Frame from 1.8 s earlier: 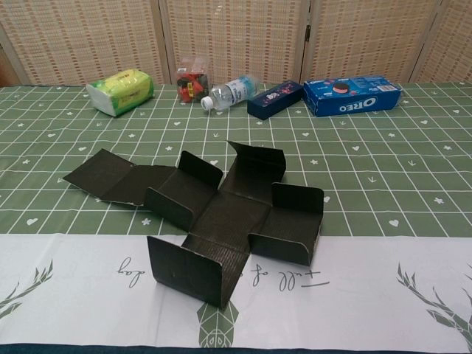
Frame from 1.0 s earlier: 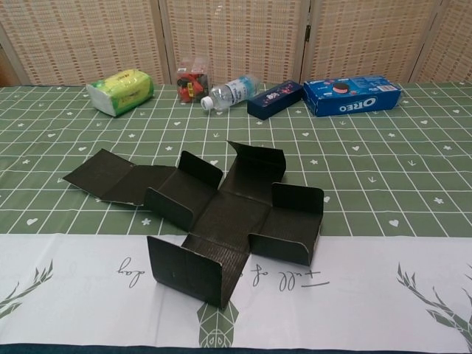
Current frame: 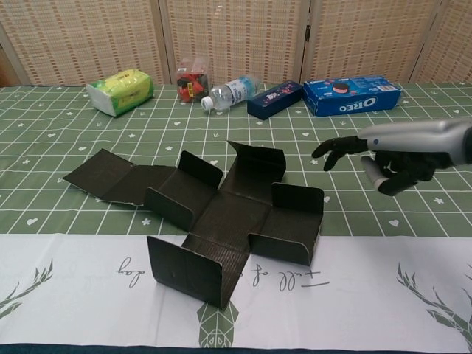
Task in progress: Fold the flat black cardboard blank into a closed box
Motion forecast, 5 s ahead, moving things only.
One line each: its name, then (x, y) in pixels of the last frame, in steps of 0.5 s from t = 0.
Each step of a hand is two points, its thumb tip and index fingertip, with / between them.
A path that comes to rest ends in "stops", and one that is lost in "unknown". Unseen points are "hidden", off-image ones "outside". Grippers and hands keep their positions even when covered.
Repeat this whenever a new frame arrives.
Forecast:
black cardboard box blank: (210, 214) (180, 230) (156, 243) (156, 243) (156, 243) (177, 231) (220, 214) (240, 208) (240, 207) (210, 211) (184, 209)
left robot hand: outside outside outside outside (24, 244)/(84, 222) (73, 230)/(129, 206) (128, 203)/(177, 177) (128, 162)/(173, 133) (67, 141)/(114, 105) (30, 133)/(82, 94) (10, 120)/(56, 80)
right robot hand: (365, 159)/(326, 170) (304, 191)/(267, 200) (267, 195)/(230, 205) (330, 108)/(285, 126) (382, 71)/(328, 91) (398, 67)/(342, 86) (410, 72)/(352, 90) (402, 134)/(349, 153) (382, 201)/(338, 219) (314, 238)/(276, 255) (258, 197)/(219, 217)

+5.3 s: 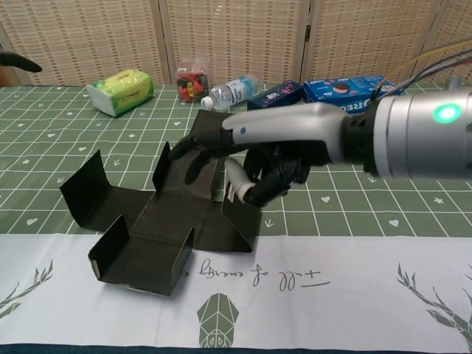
black cardboard box blank: (171, 207) (171, 207) (171, 207) (185, 206) (215, 213) (224, 216) (224, 216) (219, 214) (196, 207) (188, 204) (188, 204)
left robot hand: (0, 111)/(41, 70) (0, 113)/(32, 72) (0, 124)/(17, 80) (0, 126)/(19, 83) (0, 128)/(31, 85) (0, 128)/(35, 84) (0, 129)/(34, 85) (0, 131)/(31, 89) (1, 145)/(41, 119) (9, 186)/(66, 172) (38, 226)/(92, 208)
right robot hand: (229, 161)/(187, 183) (229, 91)/(203, 119) (198, 126)/(190, 151) (233, 141)/(228, 168) (284, 164)/(271, 181) (312, 187)/(280, 146) (305, 208)/(266, 147) (277, 213)/(246, 149) (243, 208)/(230, 144) (235, 190)/(226, 126) (272, 150)/(263, 86)

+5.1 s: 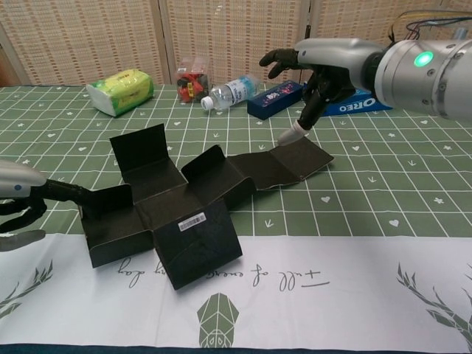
black cardboard box blank: (188, 204) (187, 199) (184, 191) (184, 190) (184, 190) (184, 190) (184, 190) (183, 192) (187, 192) (194, 191) (205, 199)
left robot hand: (44, 234)/(97, 215) (51, 221)/(99, 204) (45, 194)/(91, 173) (32, 172)/(83, 149) (11, 173)/(66, 148) (2, 173)/(58, 146) (0, 173)/(53, 146) (0, 167)/(47, 140) (0, 167)/(43, 132) (0, 173)/(38, 125) (41, 212)/(23, 185)
right robot hand: (280, 142)/(270, 77) (291, 146)/(280, 80) (307, 162)/(292, 102) (312, 185)/(291, 136) (292, 195)/(272, 146) (278, 199)/(258, 149) (267, 205)/(249, 156) (263, 209)/(248, 163) (265, 206)/(251, 163) (268, 201)/(255, 158) (280, 209)/(263, 165)

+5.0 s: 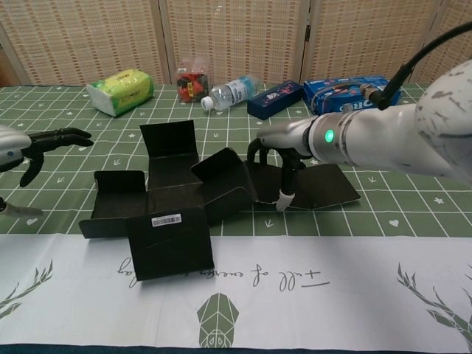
black cardboard box blank: (205, 199) (204, 201) (204, 201) (207, 202) (209, 202) (210, 209) (212, 210) (211, 211) (210, 213) (206, 213) (203, 212)
left robot hand: (41, 212)/(23, 185) (72, 213)/(60, 184) (83, 223)/(74, 192) (95, 225)/(92, 192) (105, 205)/(102, 176) (122, 200)/(111, 177) (133, 206)/(118, 186) (138, 211)/(122, 196) (141, 221)/(125, 204) (149, 224)/(125, 206) (153, 227)/(127, 208)
right robot hand: (280, 209)/(263, 165) (280, 211)/(262, 166) (280, 212)/(263, 167) (279, 209)/(261, 164) (274, 209)/(257, 164) (273, 213)/(250, 166) (271, 202)/(240, 157) (268, 190)/(229, 149) (271, 189)/(227, 151) (263, 187)/(213, 151) (253, 186)/(201, 152)

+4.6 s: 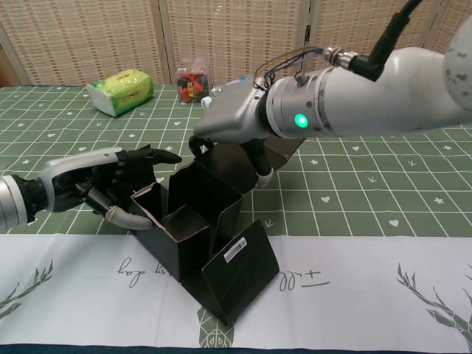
black cardboard box blank: (205, 212) (202, 212) (198, 212) (193, 214) (187, 211) (170, 200) (129, 173) (104, 126) (100, 111) (101, 118) (96, 130)
left robot hand: (150, 225)/(125, 206) (154, 227)/(127, 208) (154, 232)/(131, 209) (152, 238)/(129, 211) (147, 240)/(125, 211) (134, 228)/(112, 203) (99, 186)/(76, 172) (71, 129)/(49, 148) (66, 107)/(44, 144) (70, 116)/(46, 150) (73, 137)/(48, 161)
right robot hand: (260, 186)/(210, 151) (251, 187)/(199, 152) (247, 185)/(192, 152) (242, 184)/(187, 150) (235, 183)/(179, 145) (229, 181)/(169, 126) (251, 161)/(254, 111) (266, 159)/(301, 119) (240, 158)/(277, 119) (195, 148)/(233, 111) (161, 144)/(200, 105)

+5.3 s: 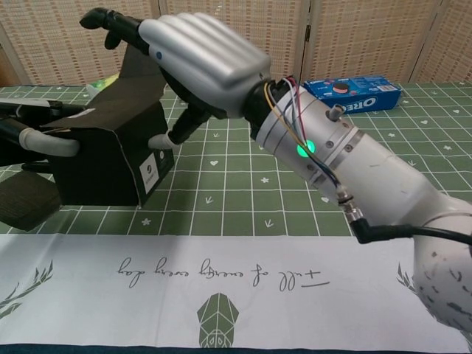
black cardboard box blank: (96, 140) (104, 164) (124, 191) (133, 203) (138, 205) (145, 206) (153, 206) (157, 202) (151, 200) (154, 198) (154, 198)
left robot hand: (77, 149)/(53, 168) (93, 180)/(63, 187) (106, 219)/(78, 205) (108, 237)/(84, 212) (106, 242)/(85, 215) (105, 244)/(86, 215) (106, 241)/(87, 213) (110, 239)/(88, 209) (112, 234)/(89, 206) (97, 230)/(81, 205) (82, 214)/(74, 200)
right robot hand: (150, 143)/(188, 102) (159, 175)/(122, 106) (175, 212)/(136, 158) (179, 230)/(138, 192) (182, 235)/(141, 211) (186, 238)/(148, 226) (186, 242)/(154, 237) (187, 248)/(149, 228) (206, 244)/(150, 195) (239, 251)/(271, 205) (255, 285)/(296, 251)

